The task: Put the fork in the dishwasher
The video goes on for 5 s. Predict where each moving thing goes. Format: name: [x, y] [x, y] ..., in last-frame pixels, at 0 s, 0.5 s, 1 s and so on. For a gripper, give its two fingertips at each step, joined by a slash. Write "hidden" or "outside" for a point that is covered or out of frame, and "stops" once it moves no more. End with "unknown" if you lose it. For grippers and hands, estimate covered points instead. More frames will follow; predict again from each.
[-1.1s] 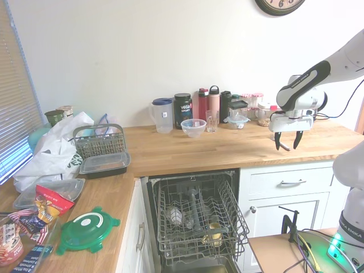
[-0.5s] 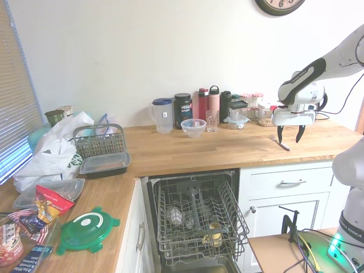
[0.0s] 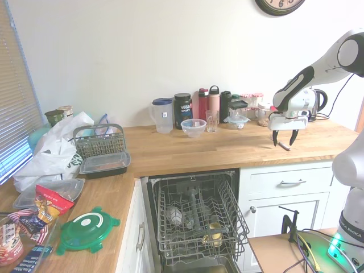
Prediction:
silver fork: [280, 143] [280, 143] [279, 143] [278, 143] [277, 134] [272, 118] [253, 139] [232, 163] [228, 188] [217, 206] [211, 218]
robot gripper: [275, 146]/[291, 145] [278, 147]/[289, 147] [280, 147]/[285, 147] [280, 147]/[284, 147] [278, 139]/[282, 138] [272, 121]/[276, 119] [253, 143]/[256, 141] [233, 167]/[236, 165] [230, 192]/[232, 189] [219, 210]/[222, 208] [209, 216]/[215, 211]

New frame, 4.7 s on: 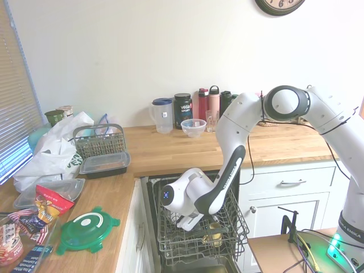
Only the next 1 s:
silver fork: [210, 212] [212, 224] [212, 227]
robot gripper: [212, 216]/[214, 214] [206, 216]/[215, 208] [210, 198]/[222, 190]

